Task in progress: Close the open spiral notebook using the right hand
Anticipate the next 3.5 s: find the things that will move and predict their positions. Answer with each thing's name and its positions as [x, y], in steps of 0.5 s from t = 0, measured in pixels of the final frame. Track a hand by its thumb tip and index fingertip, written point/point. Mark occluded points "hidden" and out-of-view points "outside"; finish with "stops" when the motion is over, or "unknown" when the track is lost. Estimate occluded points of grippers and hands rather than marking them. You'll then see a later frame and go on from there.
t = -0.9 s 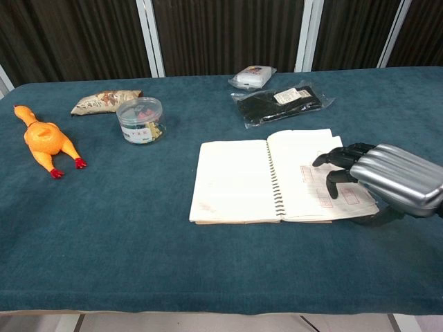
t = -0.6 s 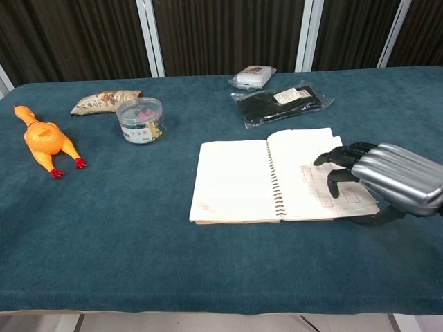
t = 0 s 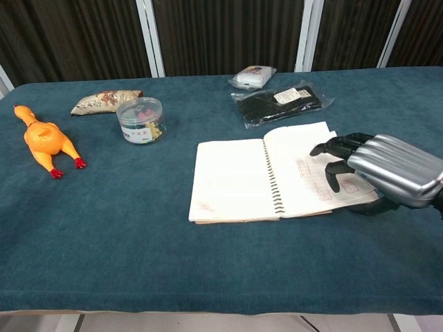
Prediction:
tan spiral notebook: [276, 174] [267, 169] [245, 165] [233, 169] [227, 172] [226, 180] stops
five-fingered robot hand: [340, 205]/[337, 191] [324, 185]/[318, 171] [291, 167]/[280, 153] [257, 177]/[240, 160] [237, 184]/[209, 150] [236, 182]/[197, 127] [251, 162]/[213, 98] outside

